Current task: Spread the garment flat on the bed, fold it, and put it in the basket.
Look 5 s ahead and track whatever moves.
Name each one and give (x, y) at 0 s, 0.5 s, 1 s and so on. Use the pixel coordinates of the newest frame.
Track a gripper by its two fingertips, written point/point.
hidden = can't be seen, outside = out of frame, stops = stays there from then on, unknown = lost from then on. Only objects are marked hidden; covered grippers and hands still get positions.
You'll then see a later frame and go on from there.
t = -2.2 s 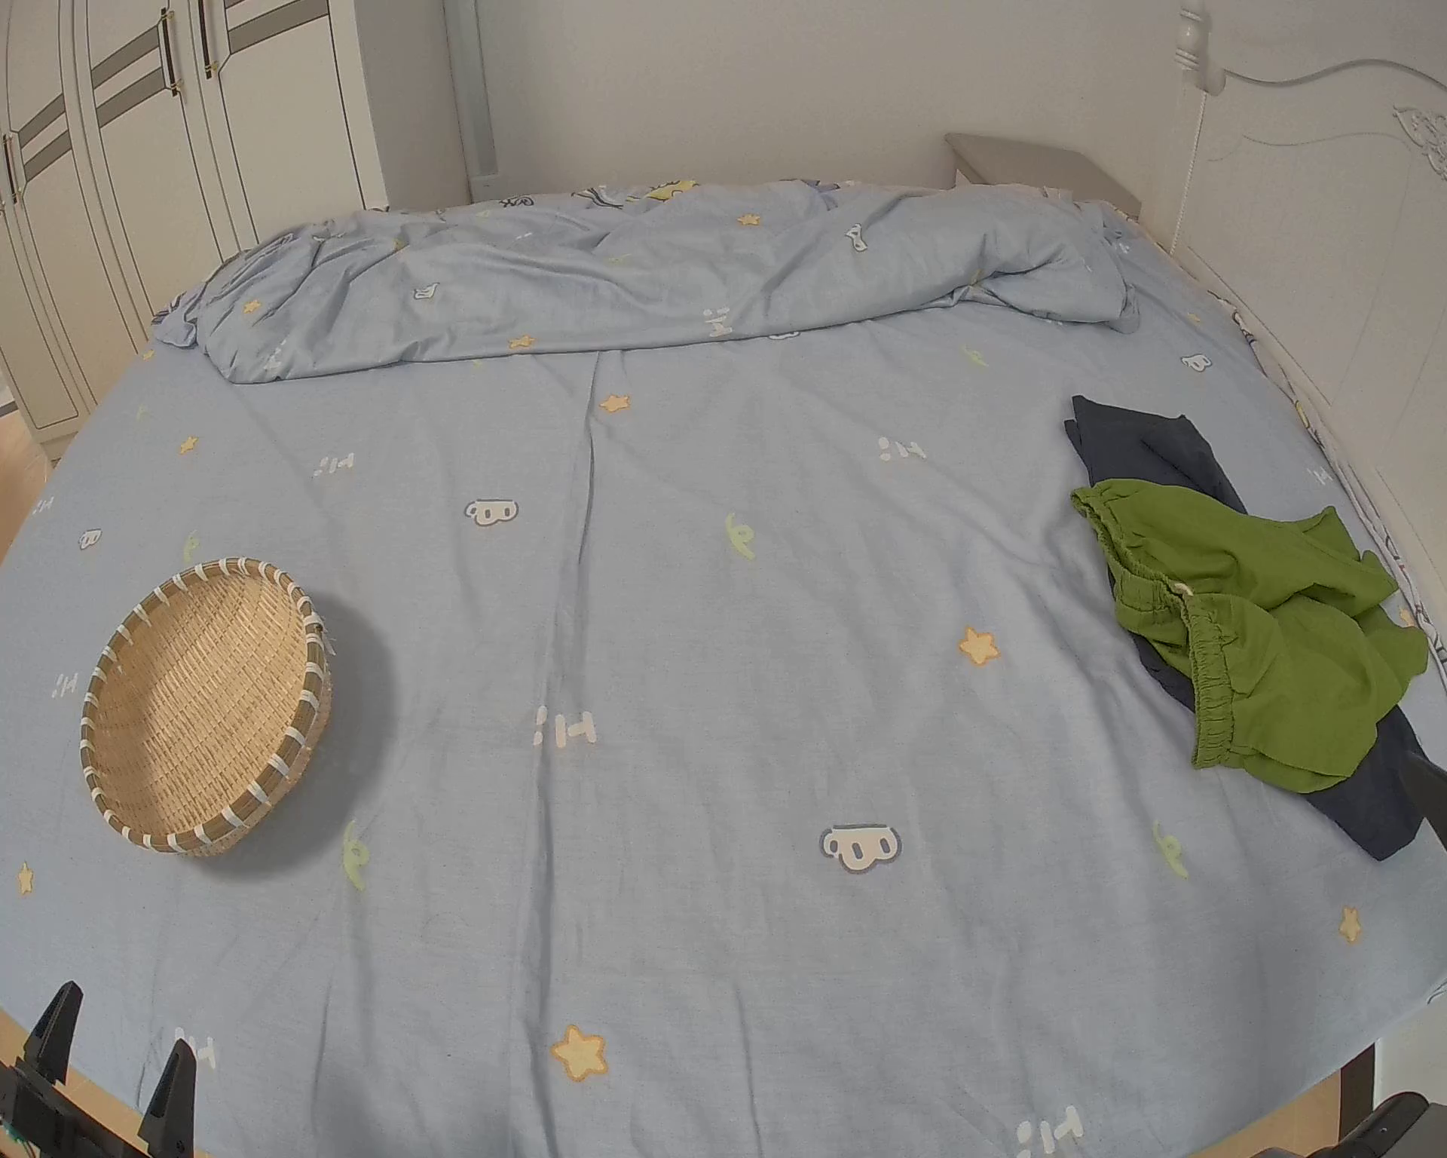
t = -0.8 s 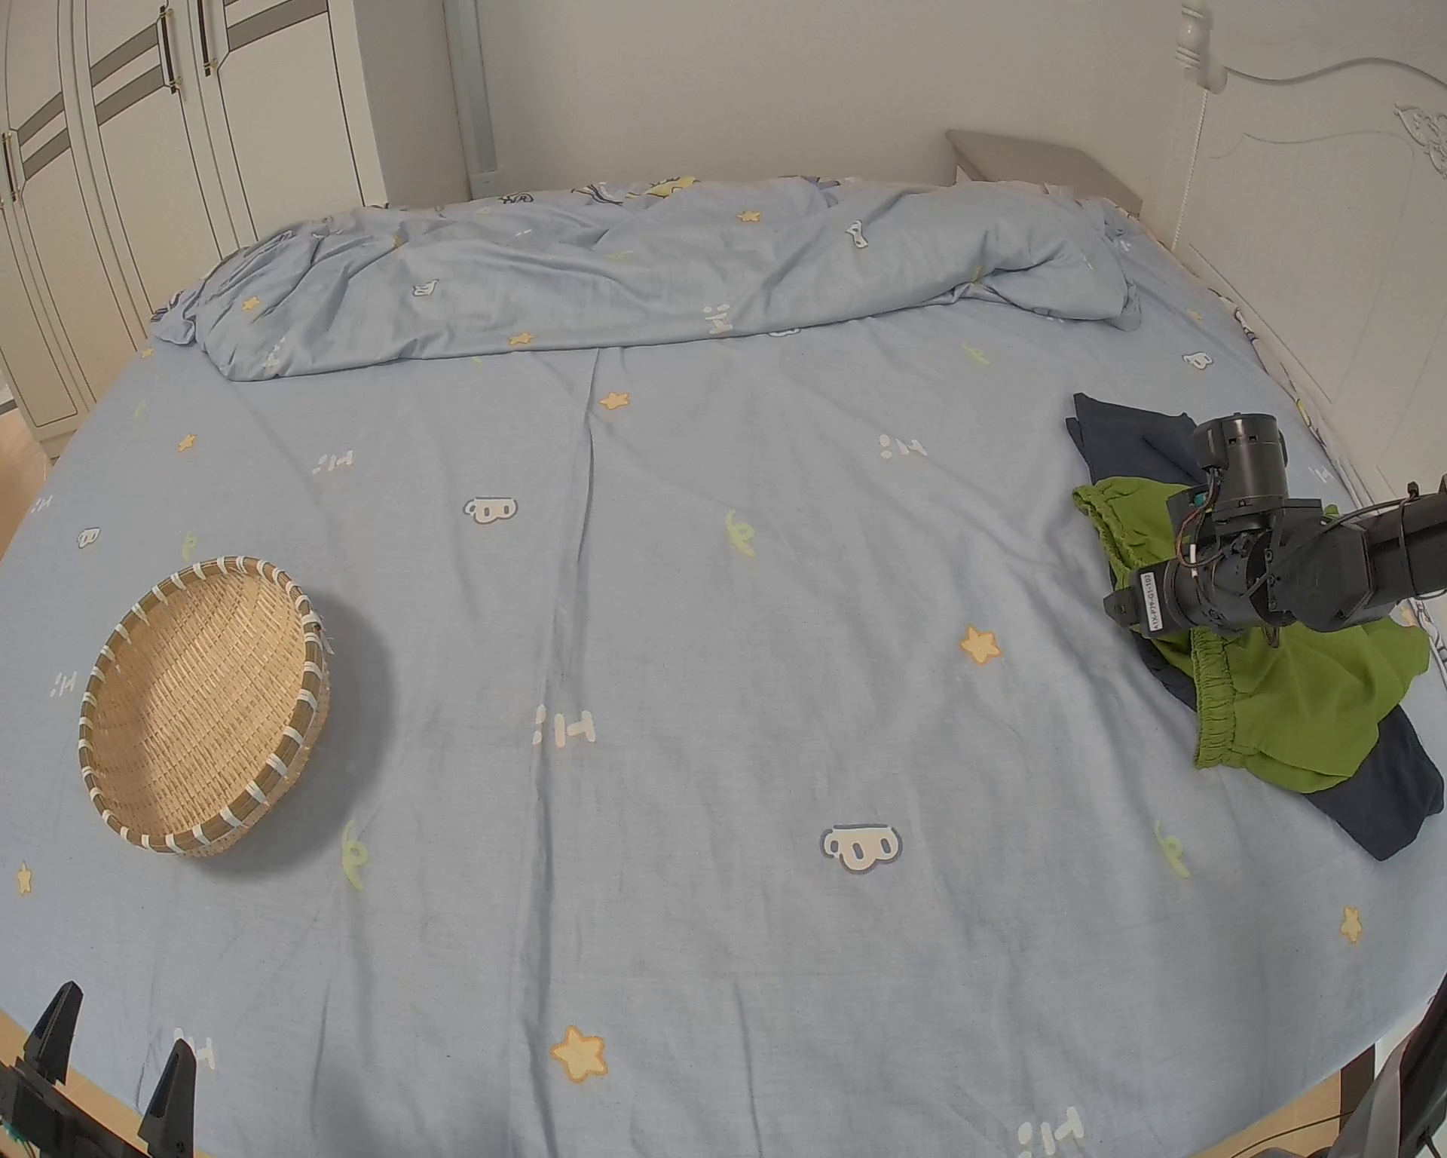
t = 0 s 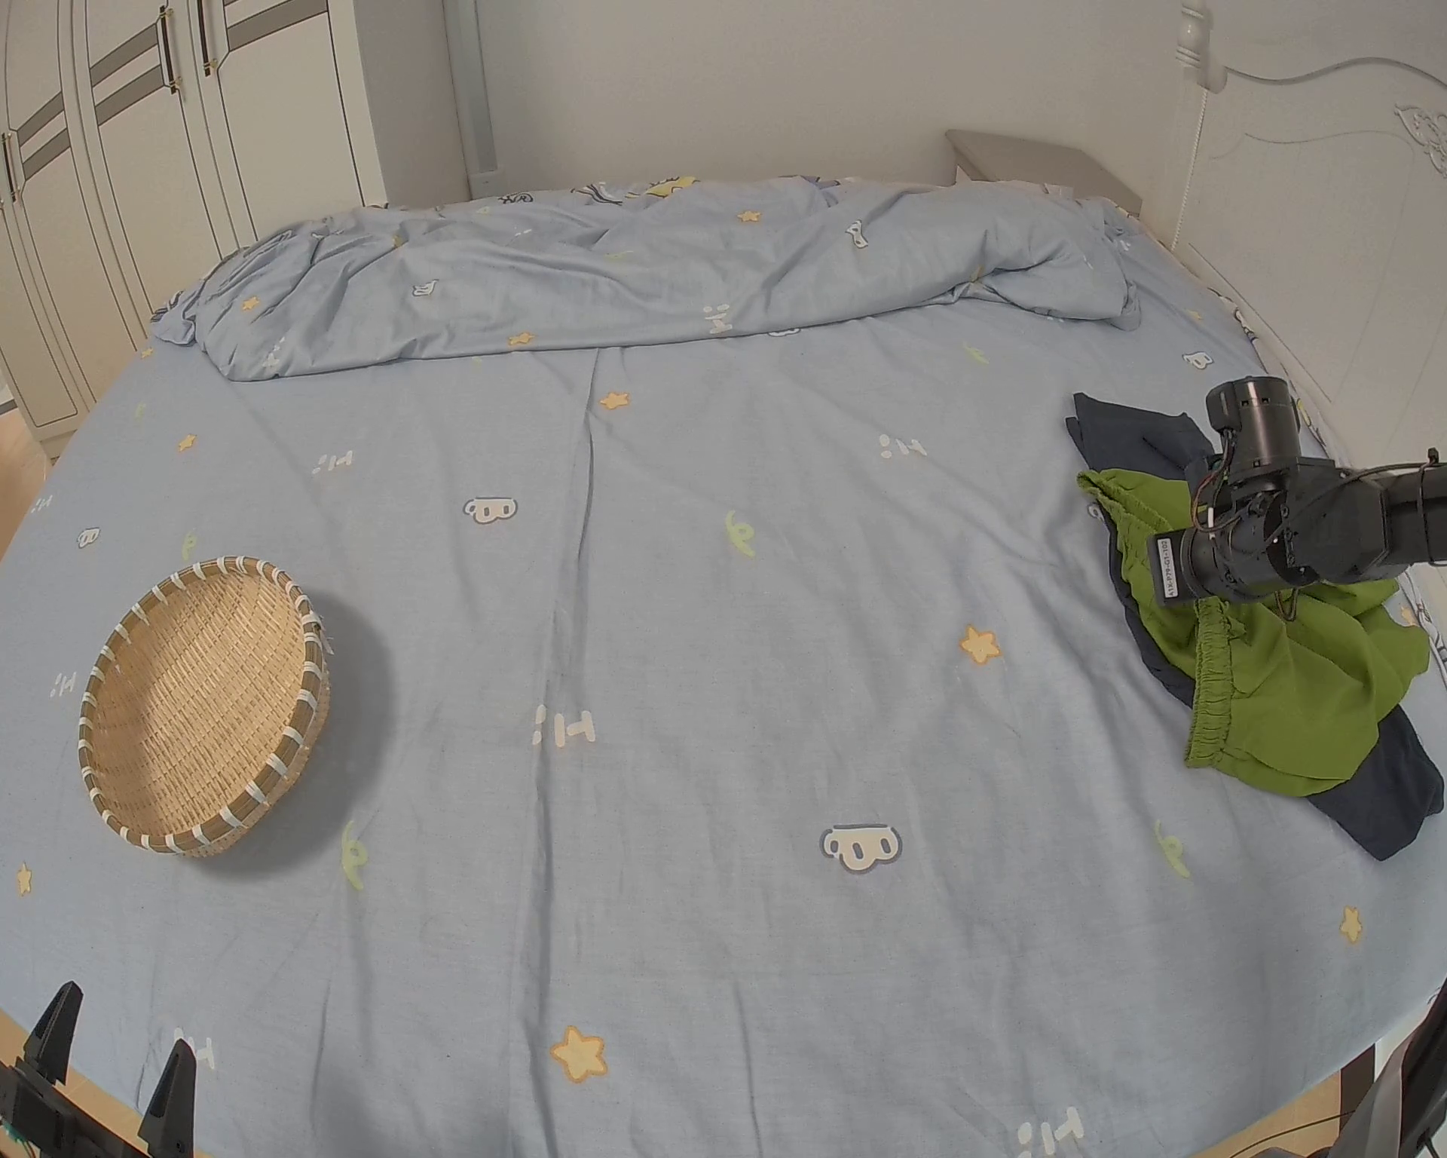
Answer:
green drawstring shorts: (1266, 629) (1205, 626) (997, 724) (893, 793) (832, 841) stops
robot's left gripper: (76, 979)/(179, 1036) (76, 979)/(179, 1036) (76, 979)/(179, 1036) (76, 979)/(179, 1036) (75, 979)/(179, 1036) (75, 979)/(178, 1034) (20, 914)/(25, 1002) (344, 952)/(401, 999) (498, 1032)/(581, 1079) (573, 986)/(662, 1026) (612, 997)/(703, 1039)
robot's right gripper: (1171, 565)/(1179, 564) (1073, 511)/(1082, 513) (781, 568)/(794, 571) (608, 671)/(624, 671) (523, 770)/(669, 746) (733, 718)/(858, 715) (885, 688)/(994, 700) (984, 708)/(1082, 723) (1030, 709)/(1121, 726) stops

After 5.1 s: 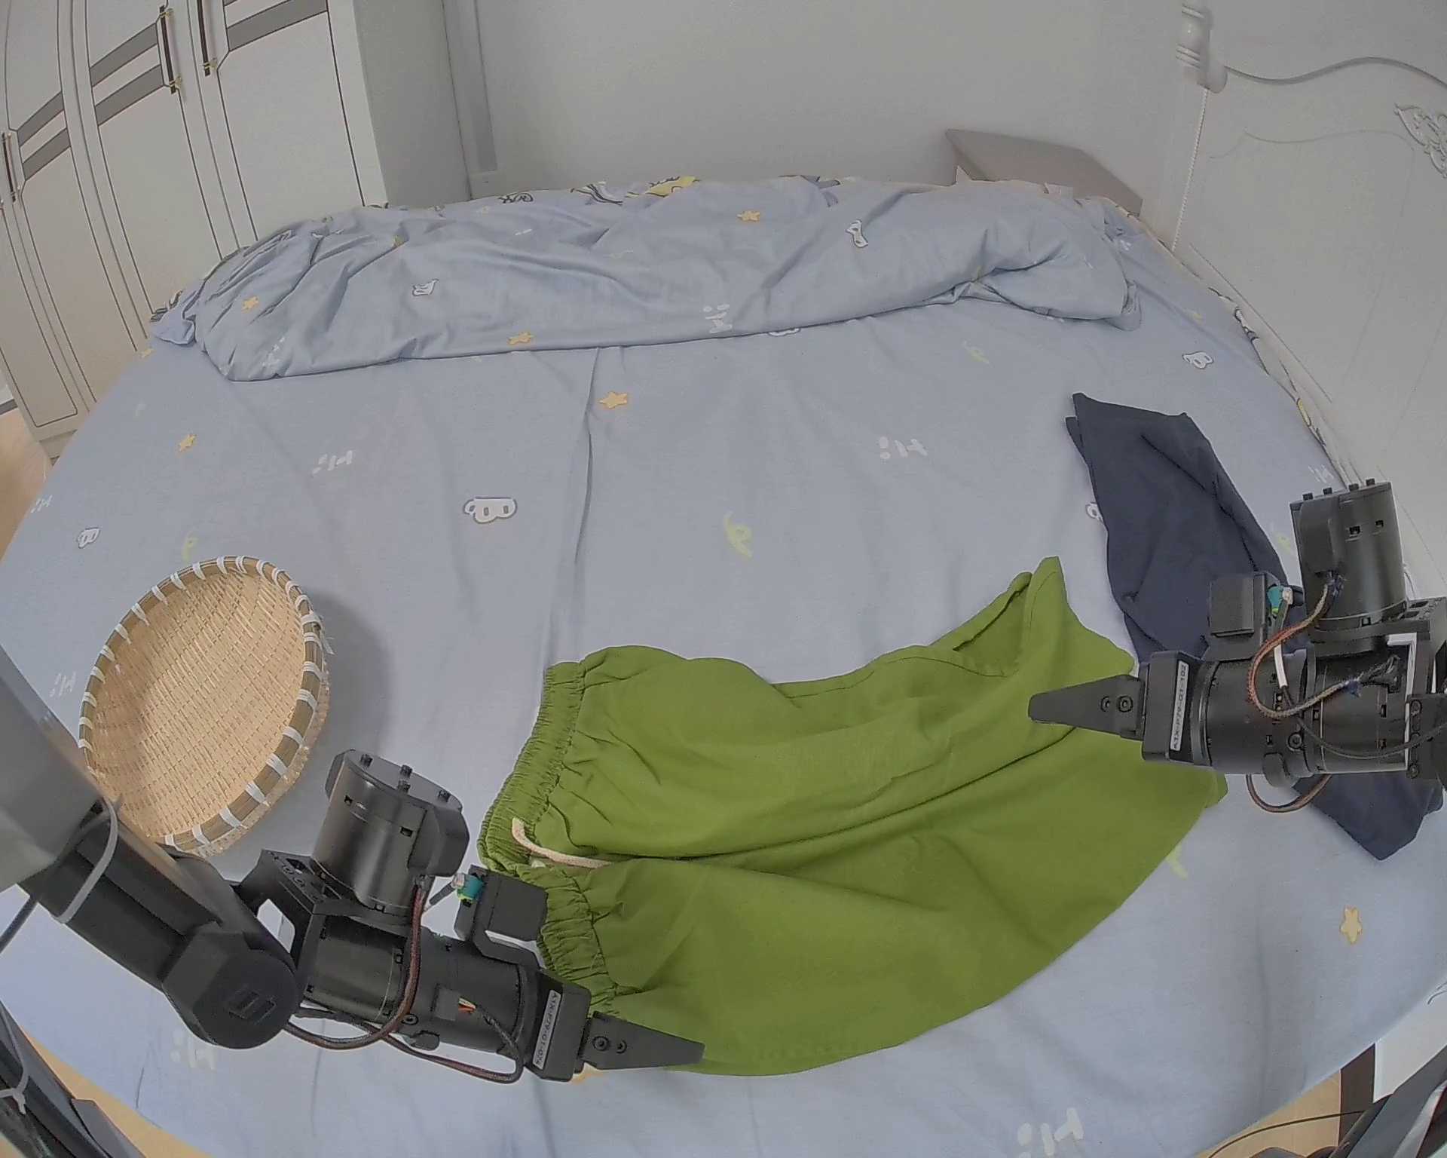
green drawstring shorts: (832, 841) (814, 854) (793, 865) (764, 871) (763, 872) (762, 873) (762, 871) (765, 896) (768, 940) (767, 972) (769, 975)
robot's left gripper: (614, 999)/(701, 1039) (614, 1041)/(625, 1046) (472, 1041)/(483, 1042) (407, 1017)/(417, 1018) (407, 1015)/(416, 1016) (407, 1011)/(417, 1011) (406, 1009)/(415, 1010) (399, 1015)/(409, 1015) (392, 1095)/(402, 1098) (397, 1118)/(407, 1121) (370, 1098)/(454, 1122)
robot's right gripper: (1036, 708)/(1124, 726) (1043, 707)/(1131, 727) (1106, 753)/(1189, 777) (1136, 828)/(1199, 846) (1089, 901)/(1148, 913) (1070, 917)/(1124, 934) (1117, 912)/(1121, 913) (1134, 921)/(1137, 922) (1167, 997)/(1171, 997) (1166, 1052)/(1171, 1051) (1125, 1063)/(1192, 1048)

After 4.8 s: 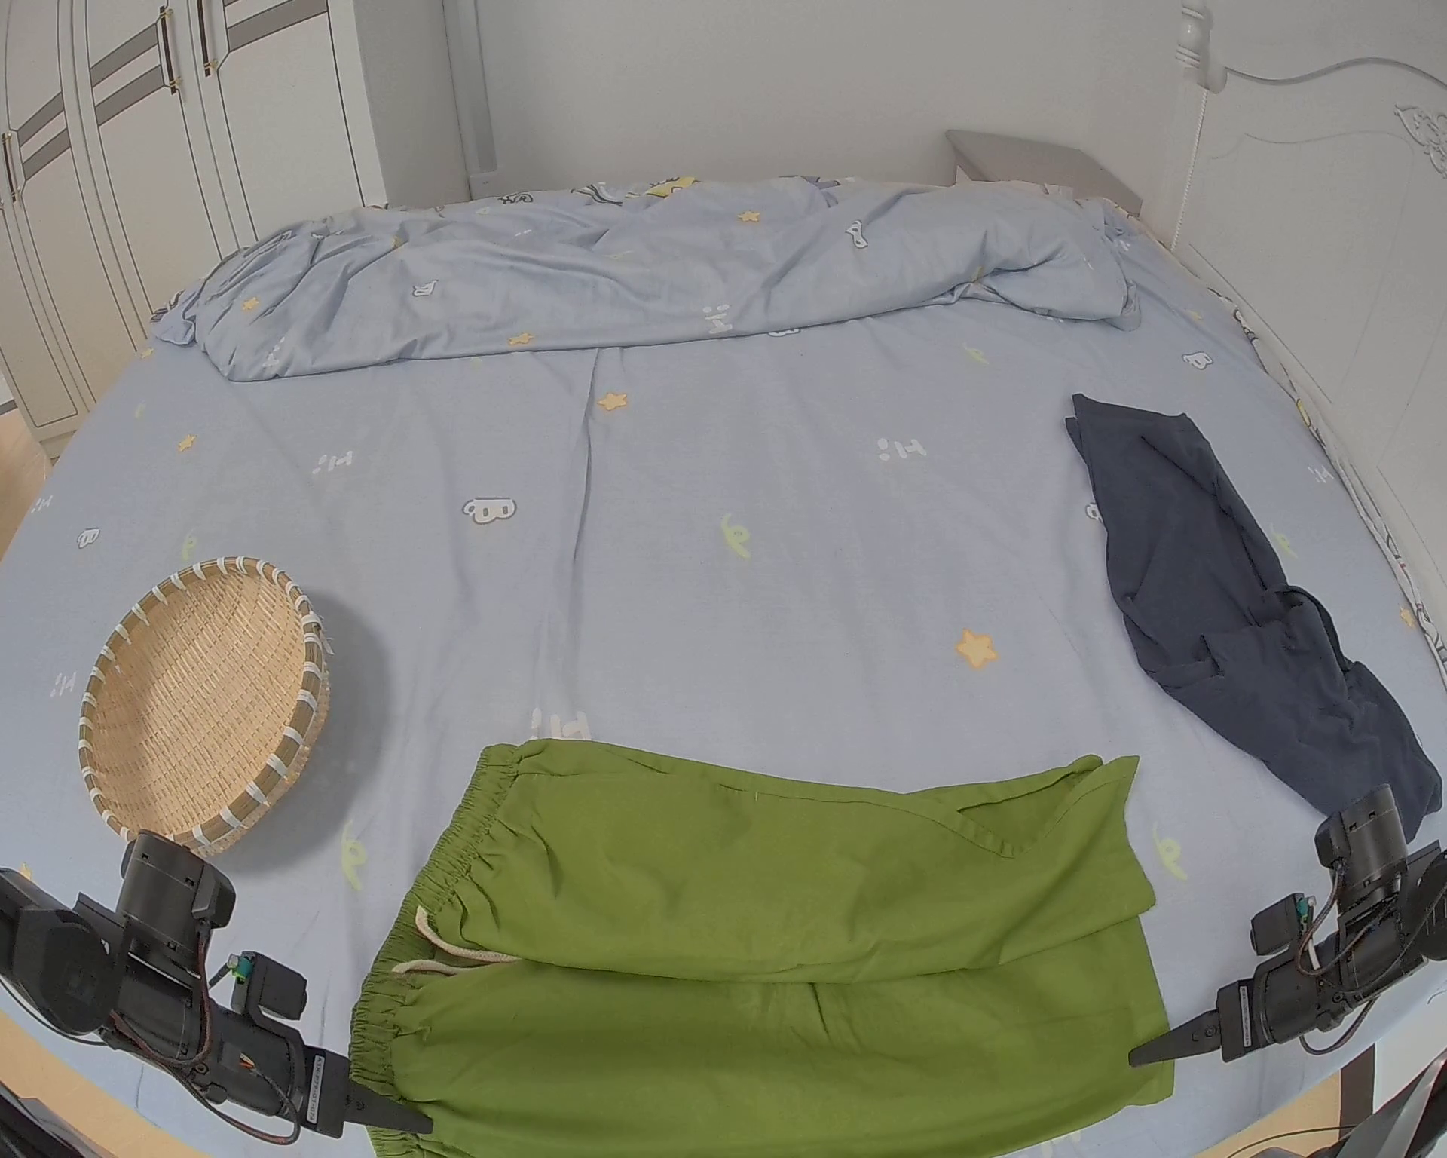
green drawstring shorts: (769, 975) (769, 975) (769, 975) (769, 975) (769, 975) (767, 972) (758, 960) (750, 948) stops
robot's left gripper: (392, 1105)/(429, 1115) (344, 1067)/(426, 1093) (303, 780)/(380, 786) (419, 712)/(486, 702) (468, 764)/(537, 756) (498, 774)/(548, 770) (496, 742)/(503, 741) (454, 696)/(460, 696) (430, 693)/(436, 692) stops
robot's right gripper: (1135, 1058)/(1186, 1045) (1132, 1027)/(1198, 1015) (1159, 752)/(1221, 759) (1160, 686)/(1221, 699) (1158, 691)/(1219, 703) (1157, 694)/(1218, 706) (1158, 693)/(1220, 705) (1140, 713)/(1193, 729) (1130, 739)/(1165, 766) (1089, 749)/(1125, 767) (1077, 751)/(1109, 766)

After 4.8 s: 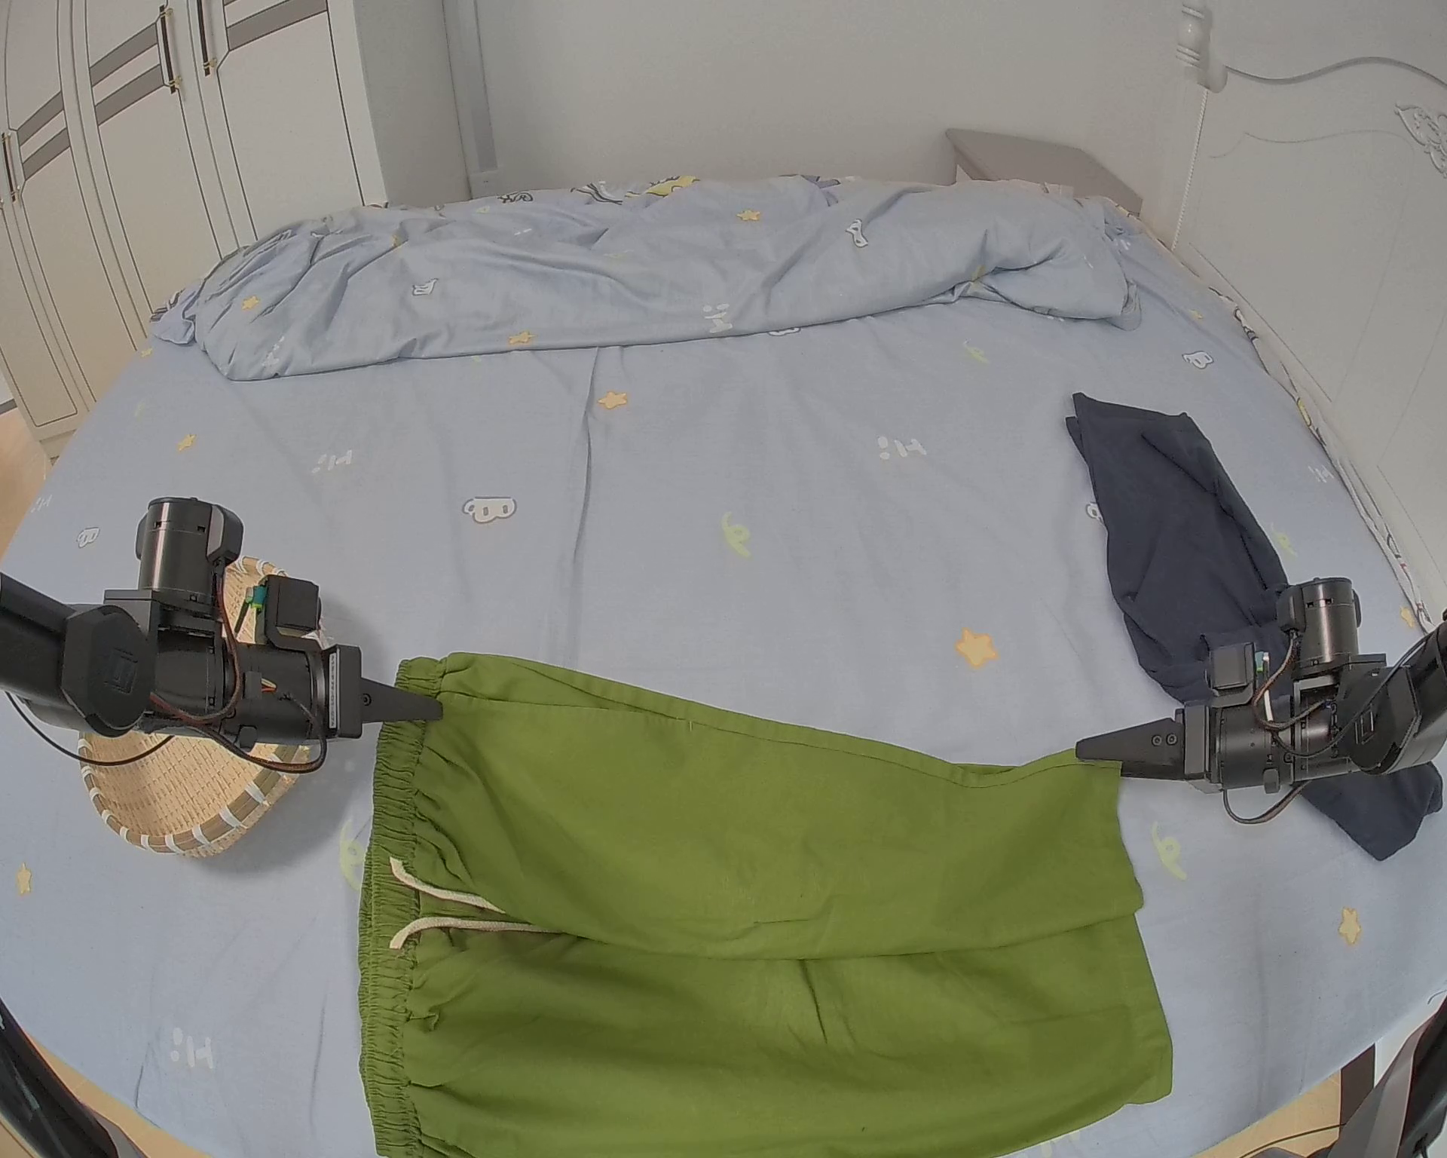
green drawstring shorts: (739, 943) (739, 943) (739, 941) (756, 887) (756, 849) (752, 838) (758, 843) (760, 843) (756, 836) stops
robot's left gripper: (430, 698)/(436, 697) (429, 698)/(435, 697) (423, 696)/(429, 695) (401, 671)/(407, 669) (376, 648)/(382, 646) (362, 635)/(368, 633) (366, 640)/(372, 638) (369, 640)/(375, 639) (370, 640)/(376, 639) (370, 621)/(376, 620) (380, 618)/(386, 616)
robot's right gripper: (1080, 752)/(1116, 768) (1092, 755)/(1095, 756) (1106, 744)/(1109, 745) (1147, 591)/(1151, 593) (1112, 486)/(1117, 488) (1077, 467)/(1083, 469) (1118, 478)/(1124, 480) (1191, 554)/(1196, 554) (1148, 528)/(1153, 529) (1073, 458)/(1080, 458) (1022, 474)/(1028, 474)

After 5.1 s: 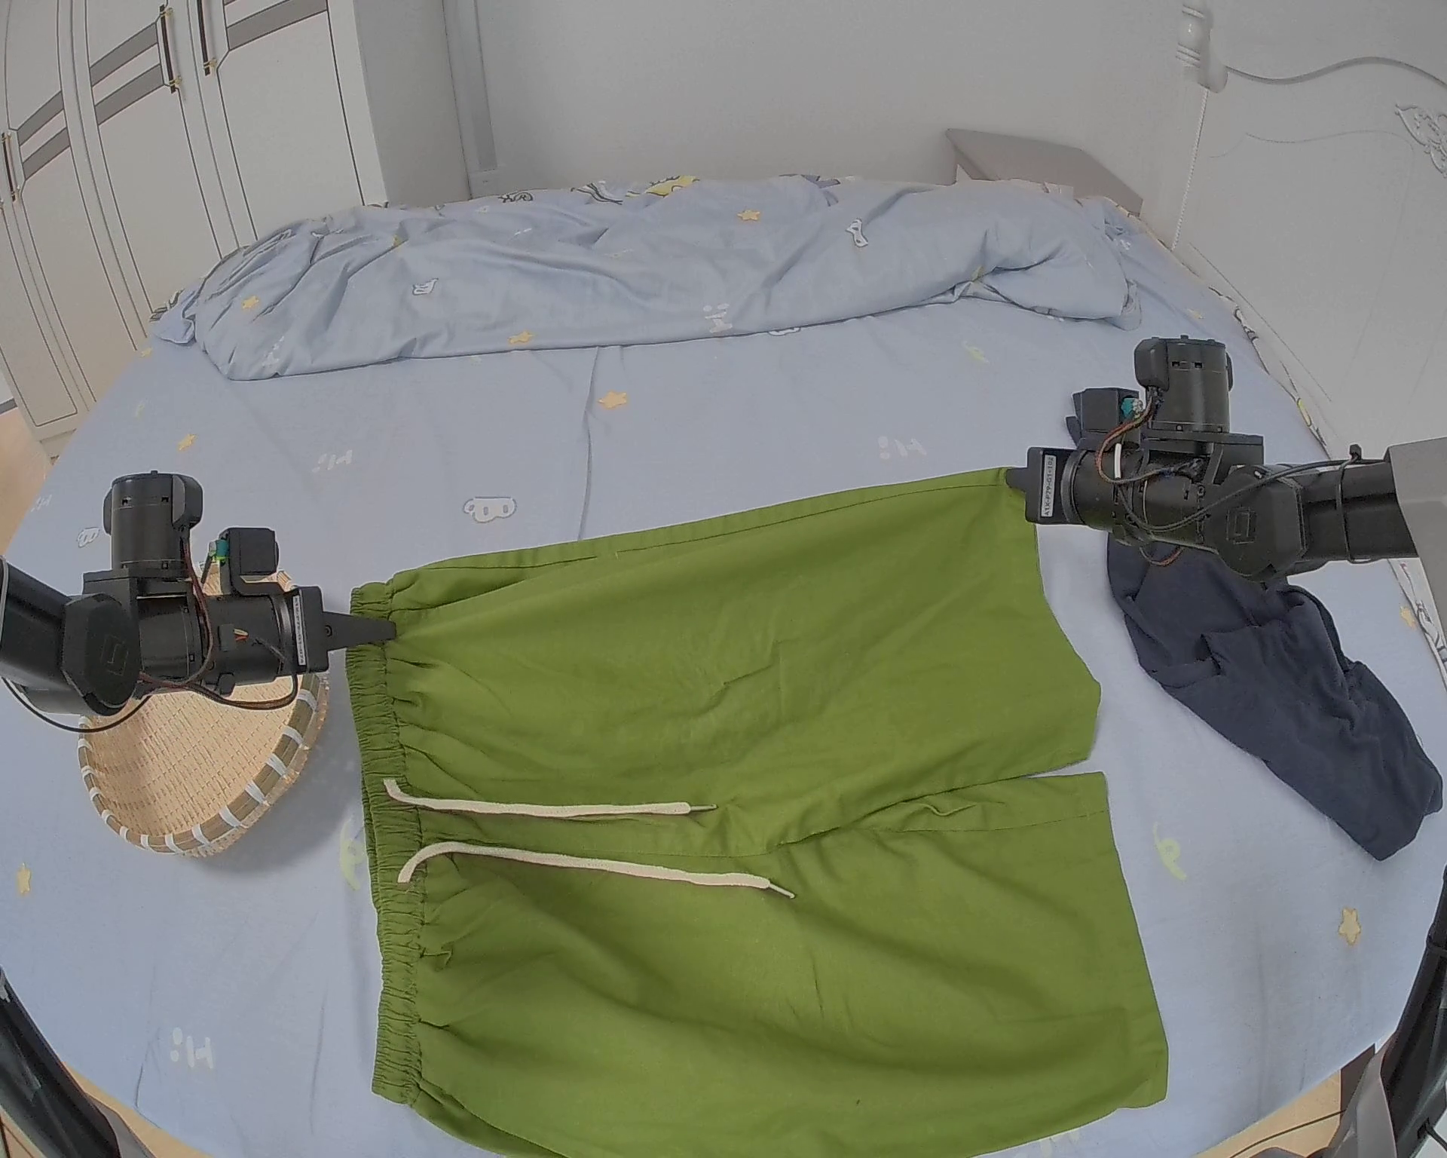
robot's left gripper: (382, 619)/(387, 618) (389, 613)/(395, 612) (384, 621)/(438, 613) (393, 617)/(460, 610) (355, 671)/(424, 667) (330, 925)/(400, 934) (361, 1022)/(430, 1031) (393, 1049)/(462, 1058) (409, 1048)/(438, 1050) (394, 1055)/(400, 1055) (387, 1051)/(393, 1051)
robot's right gripper: (1016, 476)/(1023, 476) (997, 484)/(1003, 484) (980, 501)/(1003, 502) (975, 481)/(1059, 488) (1059, 542)/(1135, 569) (1125, 649)/(1187, 687) (1141, 673)/(1201, 709) (1142, 679)/(1202, 714) (1142, 680)/(1202, 715) (1134, 780)/(1197, 806) (1124, 1039)/(1186, 1028)

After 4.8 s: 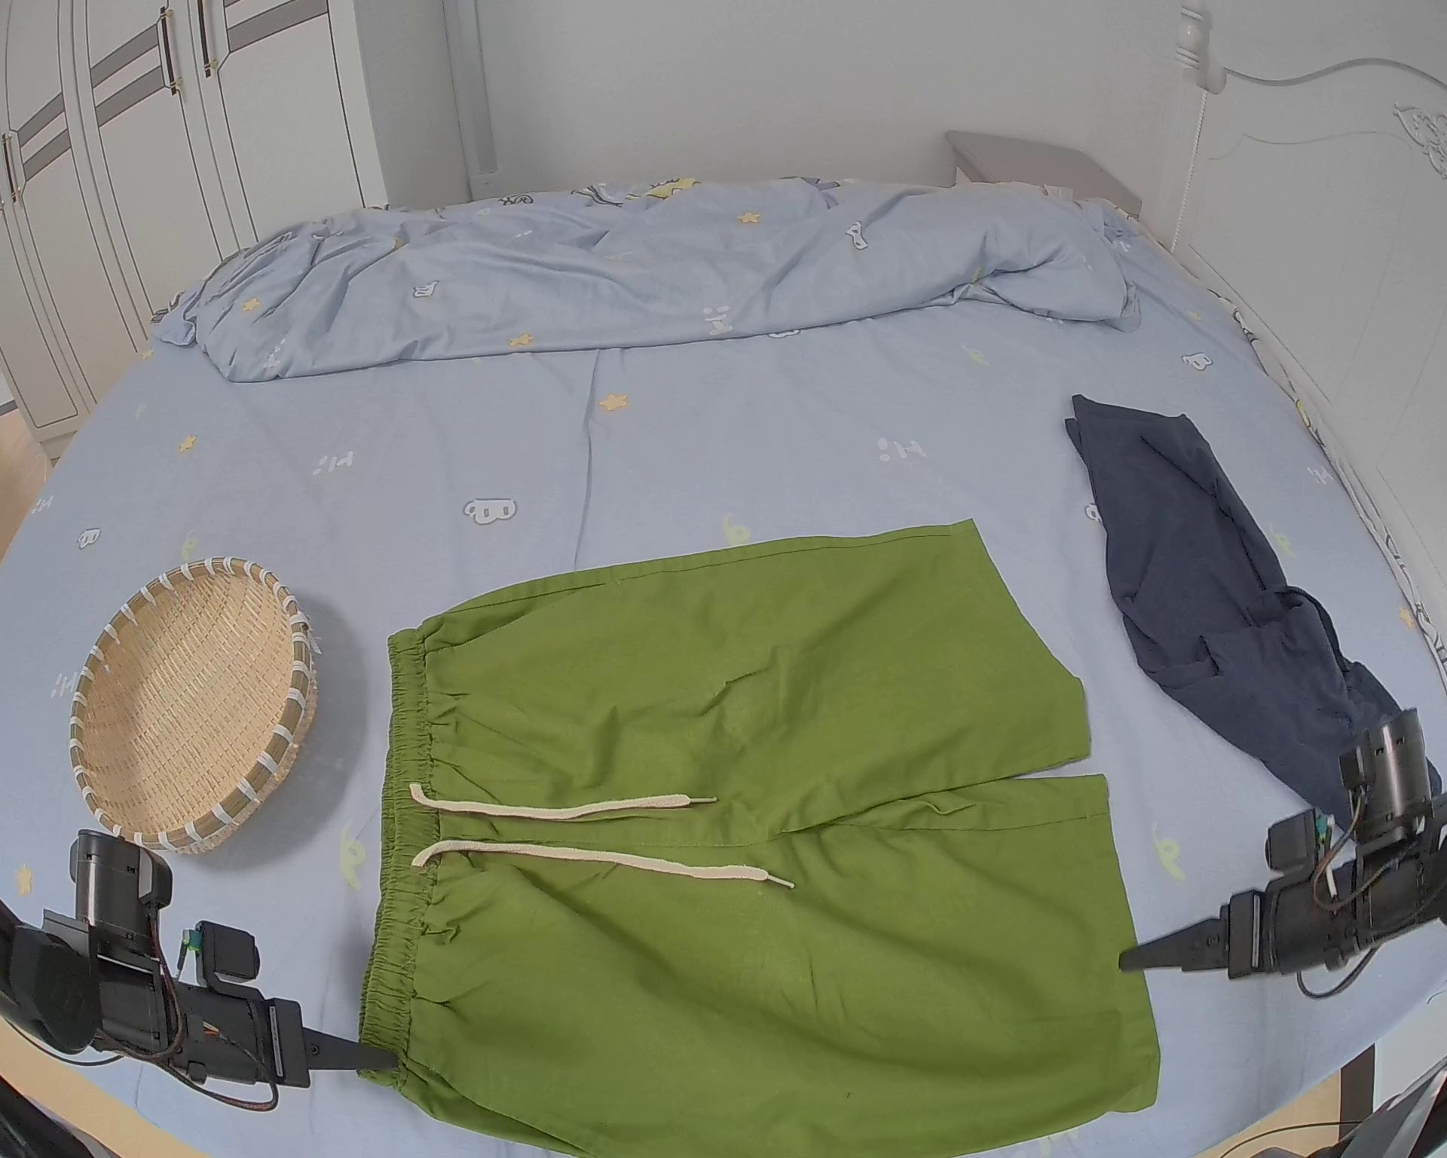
green drawstring shorts: (755, 846) (755, 846) (755, 846) (755, 846) (756, 846) (757, 844) (757, 776) (757, 708) (752, 672) stops
robot's left gripper: (386, 1048)/(391, 1048) (389, 1052)/(394, 1052) (391, 1052)/(397, 1052) (392, 1053)/(398, 1053) (392, 1053)/(398, 1053) (390, 1046)/(395, 1046) (352, 891)/(357, 888) (323, 686)/(328, 679) (329, 652)/(334, 645) (341, 633)/(346, 626) (352, 635)/(357, 628)
robot's right gripper: (1125, 962)/(1187, 963) (1119, 1074)/(1176, 1061) (1094, 1113)/(1149, 1097) (1086, 1095)/(1129, 1086) (1122, 1095)/(1126, 1095) (1137, 1087)/(1141, 1087) (1174, 888)/(1178, 889) (1156, 546)/(1162, 548) (1087, 462)/(1095, 466) (1074, 439)/(1081, 442) (1083, 473)/(1091, 476)

